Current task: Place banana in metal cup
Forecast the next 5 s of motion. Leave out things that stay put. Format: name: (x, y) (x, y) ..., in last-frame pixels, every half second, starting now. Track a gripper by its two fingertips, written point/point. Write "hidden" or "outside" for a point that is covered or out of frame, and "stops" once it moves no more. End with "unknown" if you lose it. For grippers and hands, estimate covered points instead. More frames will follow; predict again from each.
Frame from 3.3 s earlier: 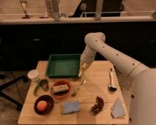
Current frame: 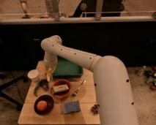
yellow banana: (50, 74) (49, 75) (47, 76) (46, 77) (45, 78) (44, 78) (44, 79) (44, 80) (43, 80) stops
robot's right gripper: (50, 74)/(48, 74) (49, 75)/(47, 75) (47, 76)/(46, 76) (47, 76)/(46, 76) (46, 78)/(45, 78) (45, 79)/(43, 79) (43, 80)/(42, 80) (43, 81)/(42, 81) stops

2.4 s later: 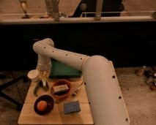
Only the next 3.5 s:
yellow banana: (44, 78) (44, 79) (44, 79) (43, 80) (43, 81) (43, 81) stops
robot's right gripper: (45, 79)/(44, 79) (44, 80)/(43, 80) (43, 80)/(42, 81) (43, 81)/(42, 81) (43, 81)/(42, 81) (43, 81)/(41, 82) (43, 82)/(41, 82) (47, 82)/(37, 83)

